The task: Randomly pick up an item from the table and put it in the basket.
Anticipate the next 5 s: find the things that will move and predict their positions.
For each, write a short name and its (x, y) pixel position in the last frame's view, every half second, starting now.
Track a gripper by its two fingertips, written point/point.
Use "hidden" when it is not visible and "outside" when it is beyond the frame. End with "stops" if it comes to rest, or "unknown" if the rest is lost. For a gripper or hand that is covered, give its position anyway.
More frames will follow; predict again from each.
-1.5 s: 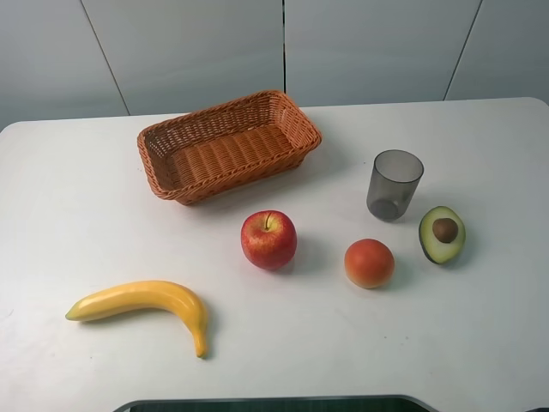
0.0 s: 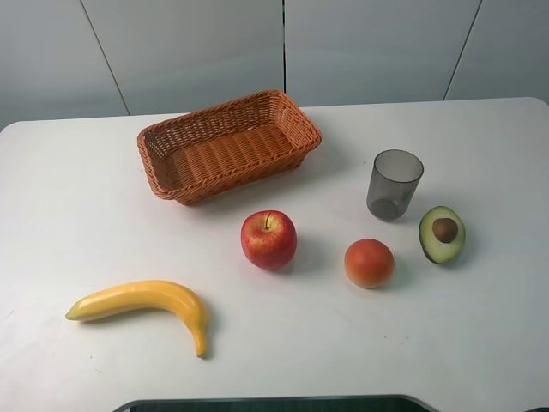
red apple: (269, 240) (269, 240) (269, 240) (269, 240) (269, 240) (269, 239) (269, 237) (270, 236) (267, 216) (248, 167) (230, 117)
black robot gripper: outside (477, 160)/(474, 142) (375, 182)/(374, 154) (292, 225)/(298, 190) (264, 254)/(272, 214) (257, 255)/(268, 215) (262, 263)/(274, 221) (262, 260)/(275, 223) (258, 241)/(273, 203) (235, 191)/(259, 156) (211, 142)/(246, 109)

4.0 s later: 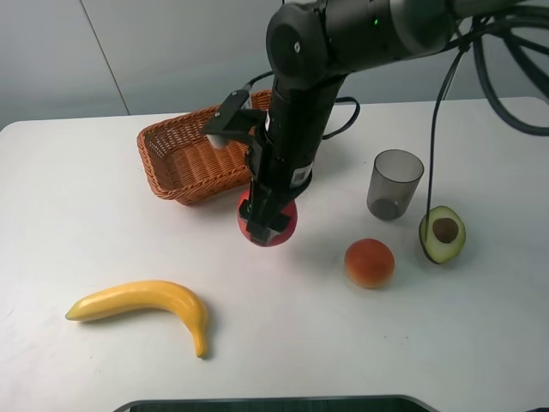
red apple: (267, 216) (248, 167) (230, 117) (232, 111) (242, 117) (248, 120) stops
black robot gripper: (258, 241)/(273, 203) (235, 191)/(259, 156) (211, 142)/(246, 109) (210, 132)/(252, 101) (215, 133)/(265, 101) (256, 125)/(315, 99) (384, 112)/(441, 95) (512, 113)/(547, 96) outside outside outside

